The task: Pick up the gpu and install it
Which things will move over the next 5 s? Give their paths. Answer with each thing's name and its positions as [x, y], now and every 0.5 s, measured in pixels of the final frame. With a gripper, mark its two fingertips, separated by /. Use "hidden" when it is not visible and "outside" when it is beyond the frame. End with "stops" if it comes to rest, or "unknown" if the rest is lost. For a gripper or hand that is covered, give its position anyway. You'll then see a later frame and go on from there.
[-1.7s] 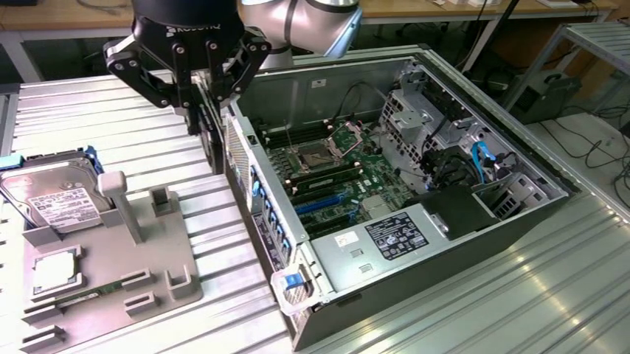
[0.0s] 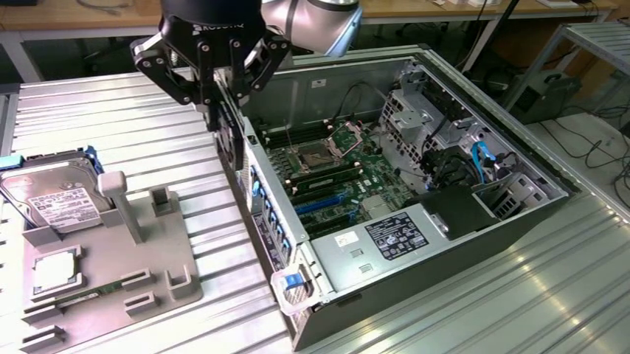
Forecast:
graphics card with black fan: [226, 113] [233, 112] [241, 110] [250, 108] [261, 106] [270, 104] [278, 103] [287, 102] [296, 100] [306, 98] [317, 96]
gripper: [231, 122]/[215, 126] [237, 121]/[221, 124] [244, 120]/[228, 123] [251, 118]/[235, 122] [260, 117]/[244, 120] [270, 115]/[255, 118] [278, 114]/[263, 117] [286, 112]/[272, 116] [295, 111]/[280, 114] [303, 109]/[289, 113] [316, 107]/[303, 110]

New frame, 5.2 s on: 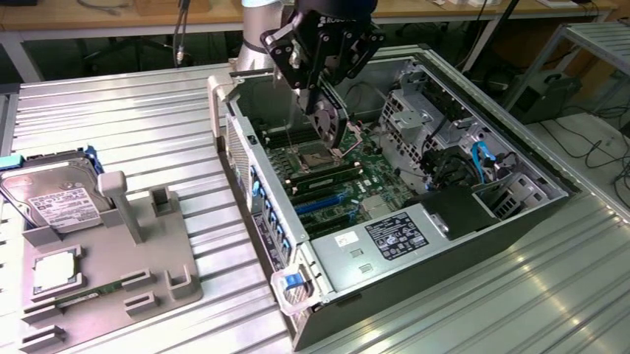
graphics card with black fan: [322, 95] [329, 94] [336, 93] [343, 92] [350, 90] [358, 89] [365, 87] [371, 86] [377, 85] stops
gripper: [320, 106]/[307, 109] [328, 105]/[315, 108] [336, 104]/[323, 107] [343, 102]/[330, 105] [350, 101]/[338, 104] [359, 100]/[347, 102] [367, 98]/[355, 101] [375, 97]/[364, 100] stops

